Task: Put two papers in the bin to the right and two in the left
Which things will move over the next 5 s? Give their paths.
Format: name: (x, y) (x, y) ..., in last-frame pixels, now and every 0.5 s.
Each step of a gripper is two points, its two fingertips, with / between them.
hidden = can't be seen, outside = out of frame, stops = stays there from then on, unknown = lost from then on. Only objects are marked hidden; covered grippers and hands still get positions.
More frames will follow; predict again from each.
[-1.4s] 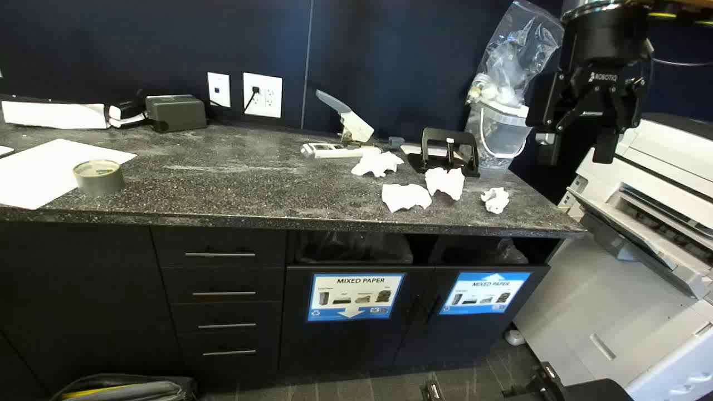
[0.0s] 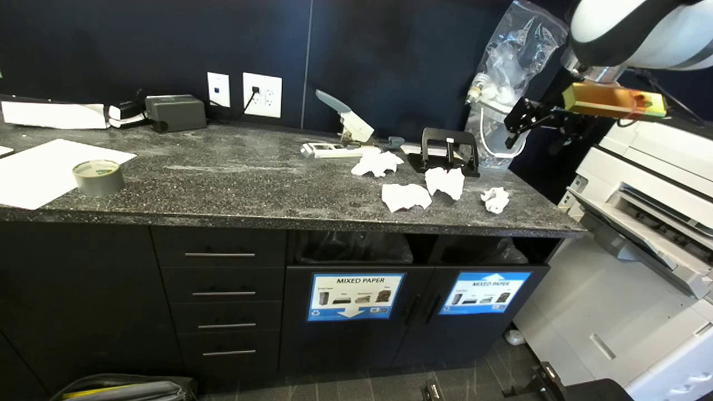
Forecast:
crumpled white paper: (495, 200) (495, 200) (495, 200) (495, 200) (495, 200) (495, 200) (497, 201) (503, 205) (509, 218) (517, 235) (530, 267)
gripper: (550, 150)/(510, 146) (552, 165)/(517, 155) (533, 180)/(503, 166) (528, 193)/(499, 179) (519, 197)/(492, 183) (516, 202)/(489, 189) (511, 203)/(490, 193) (505, 205)/(499, 202) (510, 212)/(505, 210) (520, 234)/(515, 233) (530, 265)/(525, 265)

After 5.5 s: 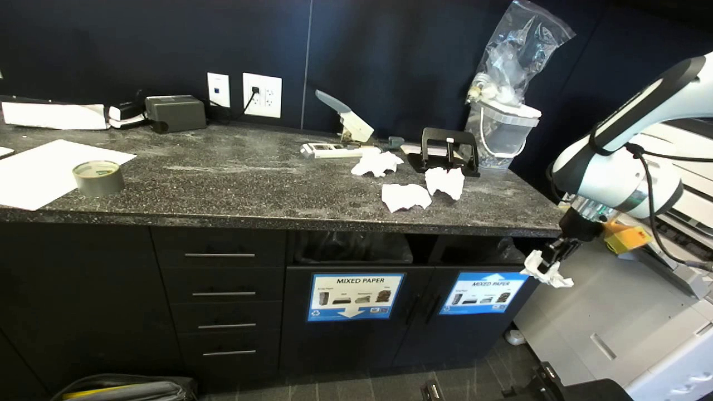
crumpled white paper: (545, 270) (540, 270) (528, 265) (516, 262) (502, 254) (493, 252) (490, 251) hidden hidden hidden hidden
gripper: (545, 269)/(542, 271) (542, 271)/(540, 273) (527, 265)/(526, 267) (517, 265)/(515, 267) (503, 252)/(501, 253) (494, 251)/(493, 252) (491, 250)/(488, 251) (493, 248)/(482, 253) (498, 245)/(482, 250) (504, 251)/(484, 253) (514, 261)/(491, 261)

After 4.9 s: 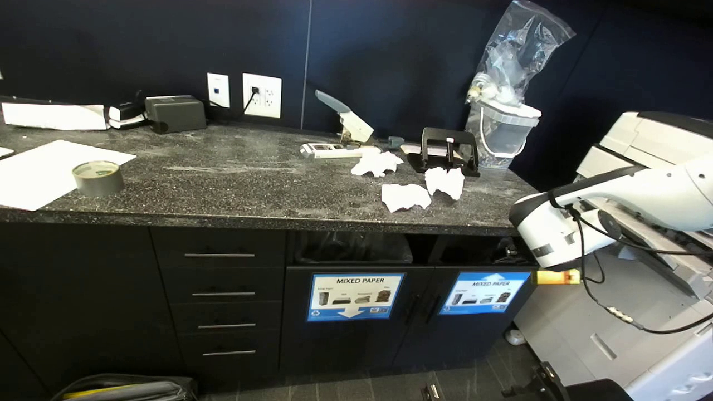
gripper: (515, 260)/(492, 260) (510, 268)/(484, 267) (483, 247)/(454, 245) (431, 192)/(398, 184) (419, 158)/(390, 144) (426, 173)/(401, 159) (417, 180)/(394, 166) (427, 187)/(405, 173) (424, 200)/(403, 185) (422, 207)/(401, 192) (415, 204)/(406, 198)

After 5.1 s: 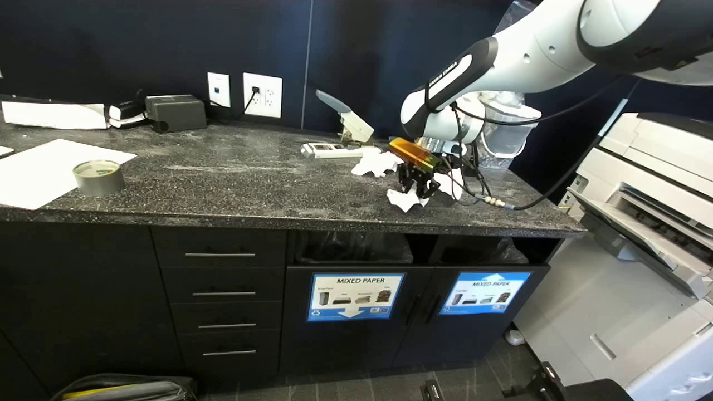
crumpled white paper: (408, 198) (407, 227) (406, 257) (415, 290) (425, 299) (413, 287) (400, 274) (391, 259) (385, 254) (381, 251) (376, 251)
gripper: (414, 203)/(406, 199) (402, 207)/(400, 206) (399, 242)/(397, 241) (407, 289)/(405, 289) (416, 295)/(415, 295) (406, 280)/(405, 281) (392, 267)/(391, 268) (385, 252)/(384, 253) (384, 246)/(382, 247) (379, 242)/(377, 243) (377, 243)/(370, 244)

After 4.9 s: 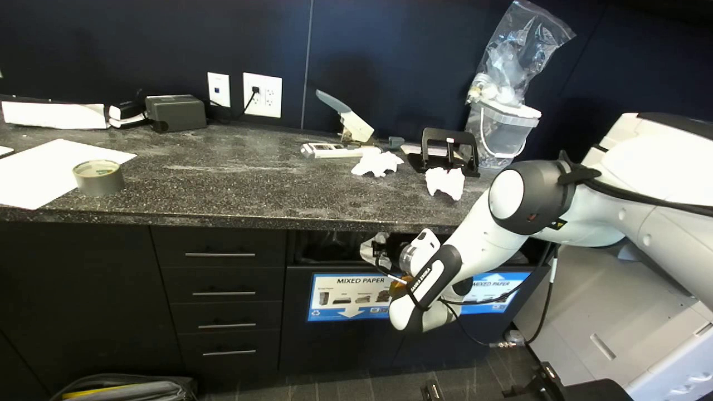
gripper: (377, 243)/(372, 244) (377, 241)/(359, 244) (377, 233)/(354, 236) (374, 234)/(350, 238) (373, 242)/(349, 247) (385, 252)/(357, 255) (382, 275)/(348, 275) (388, 237)/(353, 238) (406, 170)/(374, 169) (396, 150)/(369, 137) (393, 162)/(372, 145)

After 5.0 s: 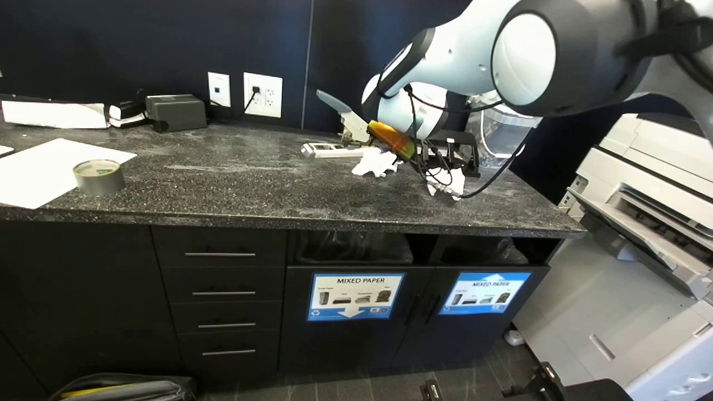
crumpled white paper: (377, 164) (377, 164) (377, 164) (377, 165) (378, 169) (375, 176) (365, 185) (360, 190) (359, 196) (369, 214) (383, 238)
gripper: (393, 162)/(372, 145) (404, 166)/(386, 150) (391, 171)/(373, 154) (384, 175)/(368, 161) (380, 175)/(374, 171) (376, 183)/(373, 181) (366, 190)/(363, 189) (366, 196)/(363, 196) (363, 198)/(360, 198) (374, 216)/(371, 216) (392, 248)/(389, 248)

